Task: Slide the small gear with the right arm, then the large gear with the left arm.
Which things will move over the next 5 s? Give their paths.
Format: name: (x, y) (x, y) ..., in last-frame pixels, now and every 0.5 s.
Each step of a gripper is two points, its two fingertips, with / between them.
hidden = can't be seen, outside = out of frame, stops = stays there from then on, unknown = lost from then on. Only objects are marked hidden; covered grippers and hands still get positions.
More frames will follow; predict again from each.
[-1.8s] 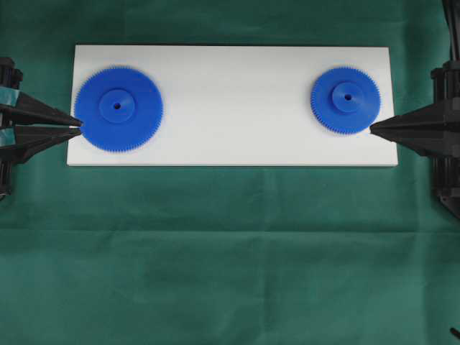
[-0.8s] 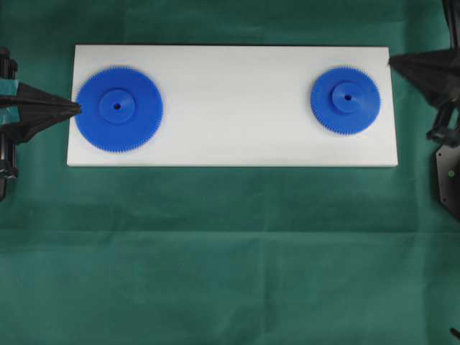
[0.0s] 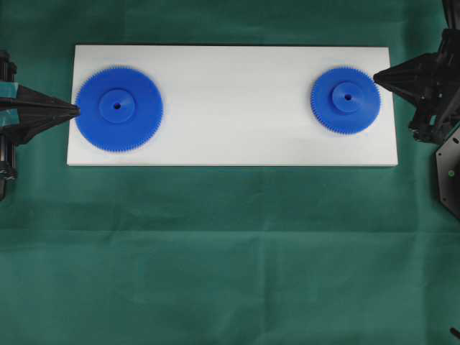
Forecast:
small blue gear: (346, 100) (346, 100) (344, 99) (342, 99) (319, 99) (280, 100) (221, 104) (199, 107) (190, 109) (195, 111) (206, 114)
large blue gear: (119, 109) (119, 109) (119, 109) (119, 109) (119, 109) (119, 109) (119, 109) (115, 110) (110, 111) stops
robot's left gripper: (71, 106)/(71, 106) (71, 110)/(71, 110) (71, 112)/(71, 112) (69, 112)/(69, 112) (69, 113)/(69, 113) (69, 117)/(69, 117) (60, 118)/(60, 118) (53, 122)/(53, 122) stops
robot's right gripper: (375, 90)/(385, 67) (358, 97)/(369, 75) (344, 106)/(355, 87) (339, 106)/(350, 88) (336, 107)/(347, 88) (296, 110)/(306, 91) (214, 117)/(222, 96) (183, 121)/(190, 100) (183, 121)/(190, 100) (183, 122)/(190, 100) (197, 125)/(204, 104)

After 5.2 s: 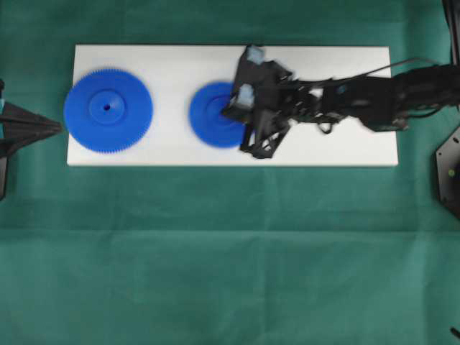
small blue gear: (224, 115) (304, 111) (338, 109) (349, 110) (359, 112) (364, 112) stops
robot's left gripper: (54, 124)/(54, 124) (54, 124)/(54, 124) (55, 124)/(55, 124) (55, 125)/(55, 125) (55, 125)/(55, 125) (55, 125)/(55, 125) (55, 125)/(55, 125) (56, 126)/(56, 126) (56, 126)/(56, 126) (55, 105)/(55, 105) (53, 89)/(53, 89)
robot's right gripper: (226, 127)/(234, 106) (310, 121)/(321, 105) (346, 119)/(358, 104) (357, 119)/(370, 105) (361, 118)/(375, 104) (364, 103)/(376, 86) (367, 86)/(379, 67) (362, 81)/(373, 60) (355, 116)/(361, 91) (358, 121)/(363, 96) (358, 122)/(363, 96)

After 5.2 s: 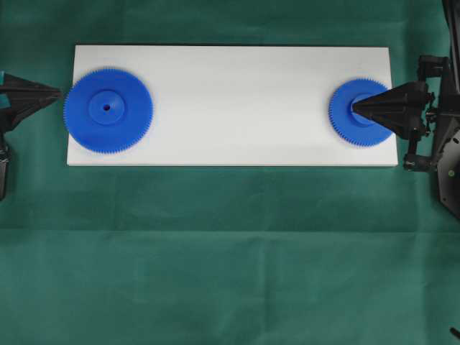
small blue gear: (364, 112) (364, 112) (364, 112) (364, 112) (364, 112) (364, 112) (364, 112) (364, 112) (373, 113) stops
large blue gear: (109, 111) (109, 111) (109, 111) (109, 111) (111, 109) (115, 108) (160, 100) (241, 98) (290, 110) (296, 115) (295, 116)
robot's left gripper: (56, 89)/(56, 89) (86, 94)/(86, 94) (93, 96)/(93, 96) (107, 99)/(107, 99) (111, 101)/(111, 101) (113, 102)/(113, 102) (151, 97)/(151, 97) (250, 94)/(250, 94) (303, 111)/(303, 111) (299, 115)/(299, 115) (299, 115)/(299, 115)

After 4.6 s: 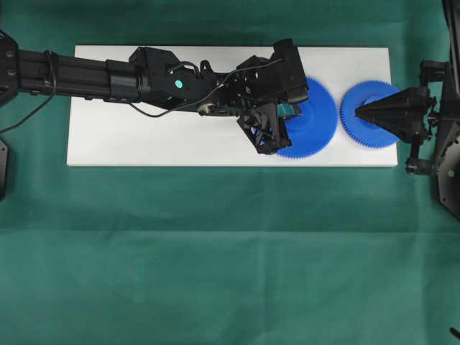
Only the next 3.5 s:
large blue gear: (295, 116) (295, 116) (295, 116) (231, 115) (152, 112) (123, 113) (107, 114) (103, 115)
robot's left gripper: (299, 116)/(299, 116) (300, 115)/(300, 115) (301, 115)/(301, 115) (230, 116)/(230, 116) (142, 108)/(142, 108) (107, 110)/(107, 110) (102, 109)/(102, 109) (100, 105)/(100, 105)

